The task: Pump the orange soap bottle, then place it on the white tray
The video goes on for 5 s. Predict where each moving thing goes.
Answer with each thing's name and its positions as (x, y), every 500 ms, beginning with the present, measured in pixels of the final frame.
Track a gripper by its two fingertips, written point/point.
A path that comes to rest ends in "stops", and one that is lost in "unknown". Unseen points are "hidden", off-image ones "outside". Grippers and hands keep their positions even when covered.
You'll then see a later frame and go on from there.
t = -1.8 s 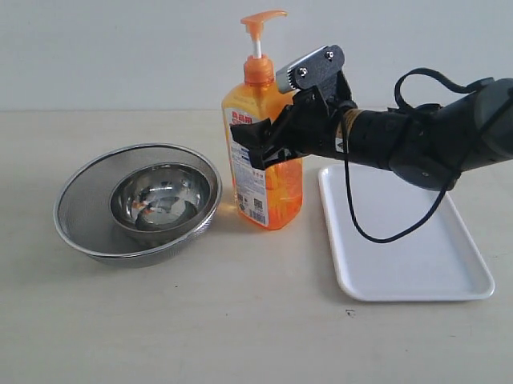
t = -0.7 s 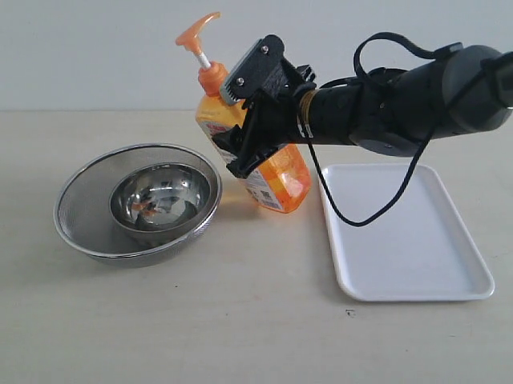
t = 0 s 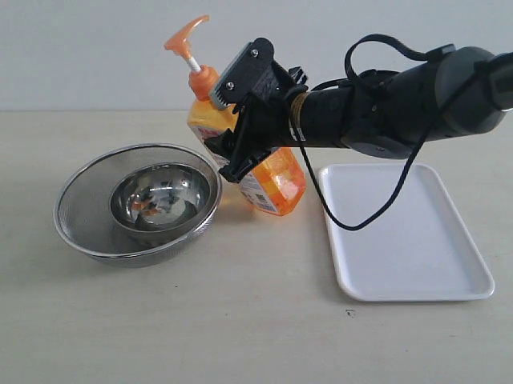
robot's left gripper: outside outside (137, 3)/(139, 4) outside outside (207, 12)/(208, 13) (193, 35)/(195, 35) (181, 38)/(183, 39) (172, 49)/(173, 50) (134, 22)/(136, 24) (127, 10)/(129, 12)
robot's right gripper: (209, 142)/(236, 105) (209, 142)/(235, 105) (209, 143)/(235, 106) (209, 143)/(234, 106) (209, 143)/(234, 105) (209, 143)/(234, 105) (209, 143)/(234, 106) (209, 143)/(234, 105) (209, 143)/(234, 105) (212, 142)/(236, 103) (209, 131)/(234, 94)

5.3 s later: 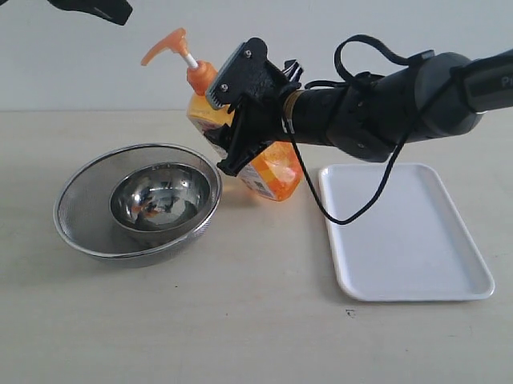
robot's left gripper: (127, 9)/(129, 11) outside outside outside (163, 1)/(166, 2) (166, 14)/(168, 15) (169, 22)/(171, 23) (182, 22)/(184, 23) (174, 26)/(176, 27) (174, 28)/(176, 29) (175, 31)/(178, 32)

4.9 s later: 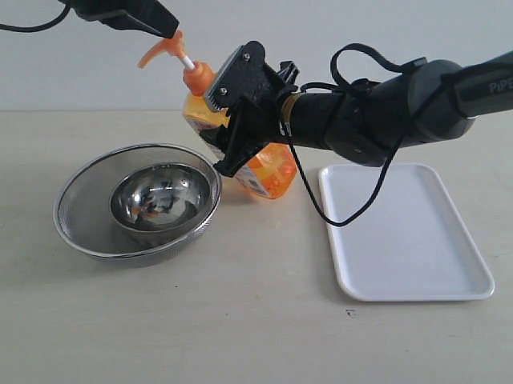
robot's left gripper: (174, 32)/(177, 33) (179, 32)/(181, 33) (176, 30)/(178, 31) (159, 2)/(161, 4) outside (165, 20)/(167, 21) (165, 18)/(167, 19) (165, 18)/(167, 19) (174, 25)/(176, 26) stops

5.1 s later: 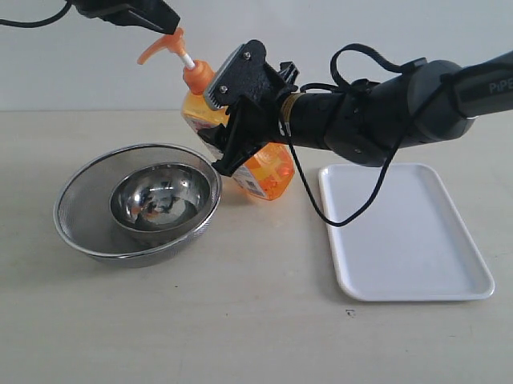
robot's left gripper: (175, 24)/(177, 25) (180, 26)/(183, 26) (182, 31)/(184, 31) (182, 31)/(184, 31) (176, 25)/(179, 26) outside outside outside outside outside outside

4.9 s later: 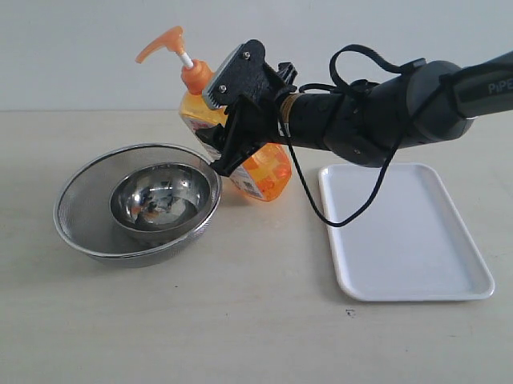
orange soap pump bottle: (231, 130) (231, 129) (232, 122) (236, 118) (247, 99) (275, 79) (316, 60) (357, 40) (369, 44) (390, 60) (411, 77)
robot's right gripper: (200, 129)/(226, 92) (201, 125)/(229, 90) (202, 117)/(232, 83) (205, 111)/(237, 81) (215, 98)/(253, 75) (229, 61)/(271, 42) (257, 21)/(306, 5) outside (330, 7)/outside (353, 33)/(410, 11) (372, 45)/(434, 27)

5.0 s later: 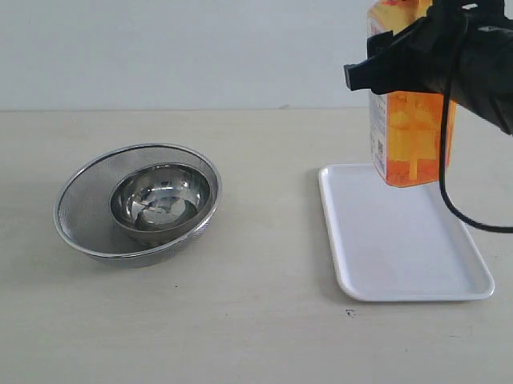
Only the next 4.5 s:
orange soap pump bottle: (411, 77) (410, 83) (428, 66) (430, 74) (422, 96) (421, 117) (423, 129) (425, 132) (424, 137) (418, 146)
robot's right gripper: (372, 45)/(434, 27) (370, 54)/(432, 36) (391, 35)/(452, 23) (405, 27)/(464, 20) (382, 70)/(435, 62) (397, 99)/(450, 94) (396, 98)/(450, 93) (402, 105)/(456, 100) (397, 117)/(449, 112) (391, 123)/(442, 117)

